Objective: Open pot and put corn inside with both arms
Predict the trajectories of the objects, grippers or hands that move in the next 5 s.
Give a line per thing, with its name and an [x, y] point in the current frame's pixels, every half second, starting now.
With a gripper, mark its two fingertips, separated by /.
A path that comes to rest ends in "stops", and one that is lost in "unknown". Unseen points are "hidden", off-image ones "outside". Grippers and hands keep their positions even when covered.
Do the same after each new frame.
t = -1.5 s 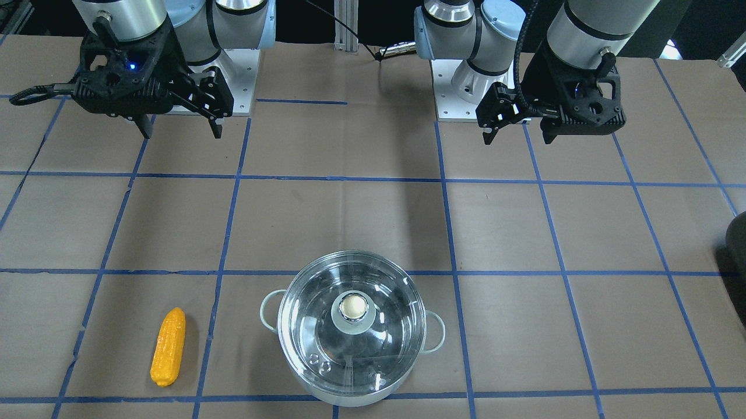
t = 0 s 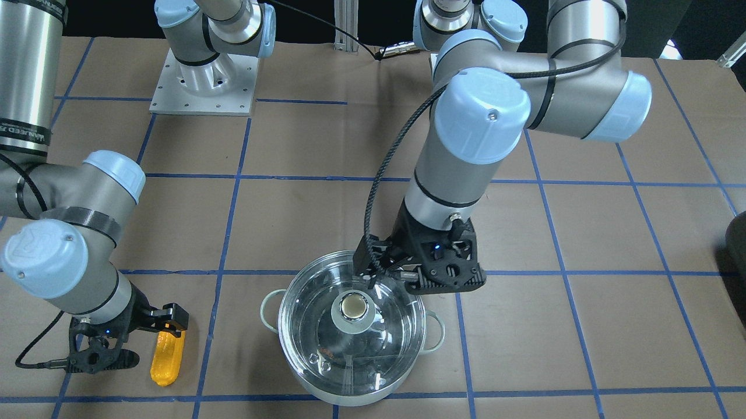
yellow corn cob: [168, 347] [165, 342] [150, 313] [141, 286] [166, 274] [291, 312] [337, 330] [345, 338] stops
glass pot lid with knob: [352, 321] [352, 321] [352, 321] [354, 319] [374, 311] [487, 317] [524, 324] [524, 331] stops
robot's left gripper: [427, 279]/[372, 282] [374, 311]/[319, 316] [381, 311]/[326, 315] [371, 313]/[334, 316] [390, 299]/[360, 301] [522, 305]/[493, 304] [551, 326]/[525, 325] [545, 327]/[522, 326] [553, 312]/[508, 313] [568, 230]/[516, 230] [557, 157]/[503, 156]
robot's right gripper: [178, 332]/[129, 336] [186, 345]/[148, 349] [169, 341]/[149, 342] [154, 279]/[131, 281] [178, 269]/[155, 271] [297, 301]/[274, 302] [360, 327]/[340, 328] [357, 336]/[338, 337] [368, 319]/[326, 322] [332, 241]/[272, 242] [245, 158]/[181, 158]

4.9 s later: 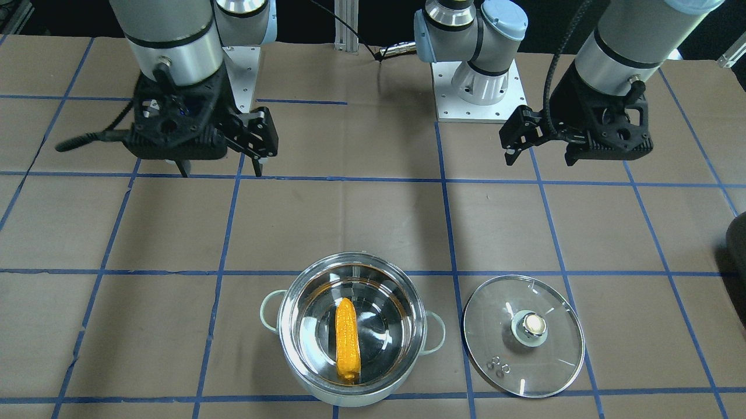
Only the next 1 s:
robot's left gripper: [563, 163]/[509, 162] [543, 150]/[489, 149] [540, 147]/[487, 146]
robot's right gripper: [258, 173]/[193, 173] [226, 137]/[165, 136] [220, 133]/[158, 132]

